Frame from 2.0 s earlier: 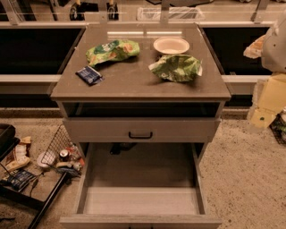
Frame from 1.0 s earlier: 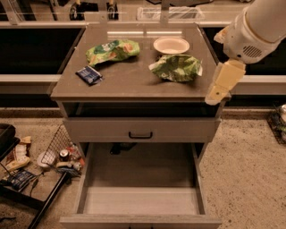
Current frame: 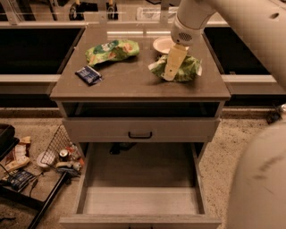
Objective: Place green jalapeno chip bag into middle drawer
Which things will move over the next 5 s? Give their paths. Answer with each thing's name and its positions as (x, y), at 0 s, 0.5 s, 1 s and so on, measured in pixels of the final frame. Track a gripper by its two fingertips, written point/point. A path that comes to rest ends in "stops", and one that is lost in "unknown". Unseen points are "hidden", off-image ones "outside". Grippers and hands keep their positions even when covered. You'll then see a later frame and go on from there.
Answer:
robot gripper: (168, 79)/(176, 44) (164, 83)/(171, 57) (164, 81)/(168, 67) (166, 77)/(168, 70) (167, 76)/(168, 71) (167, 76)/(168, 71) (167, 76)/(168, 71) (167, 76)/(168, 71) (165, 80)/(169, 67) (163, 85)/(170, 61) (162, 91)/(172, 55)

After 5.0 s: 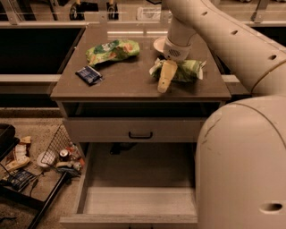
green jalapeno chip bag: (177, 71) (177, 71) (177, 71) (177, 71) (177, 71) (177, 71) (177, 71) (178, 70) (178, 68) (189, 50) (213, 34)
robot gripper: (162, 91)/(172, 55) (167, 78)/(173, 55) (176, 57)/(178, 50) (173, 60)/(175, 49) (170, 67)/(176, 42) (168, 73)/(176, 40) (168, 77)/(174, 46) (171, 79)/(176, 56) (176, 72)/(178, 65) (185, 52)/(187, 46) (207, 34)/(209, 27)

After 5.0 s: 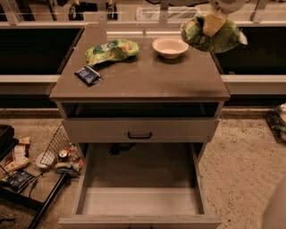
green jalapeno chip bag: (213, 34) (244, 35) (261, 60) (252, 94) (243, 128) (229, 155) (204, 171) (171, 190) (149, 195) (136, 191) (133, 188)
robot gripper: (207, 34)/(209, 27) (240, 36)/(241, 27) (265, 63)/(265, 53) (254, 95)/(255, 86) (243, 127)/(245, 120) (228, 154)/(230, 147) (203, 171)/(205, 164) (172, 191)/(173, 184) (150, 195)/(151, 189) (136, 191)/(137, 184) (133, 188)/(135, 181)

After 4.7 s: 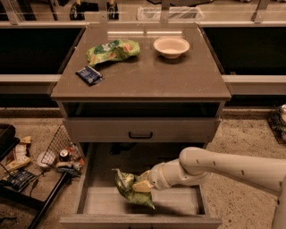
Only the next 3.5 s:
green jalapeno chip bag: (134, 188) (133, 188) (130, 194) (127, 199) stops
robot gripper: (133, 188)/(135, 182) (132, 188)/(134, 181) (130, 190)/(134, 180) (128, 195)/(136, 176) (128, 204)/(143, 169) (131, 199)/(146, 162) (145, 195)/(158, 150) (157, 191)/(168, 141)

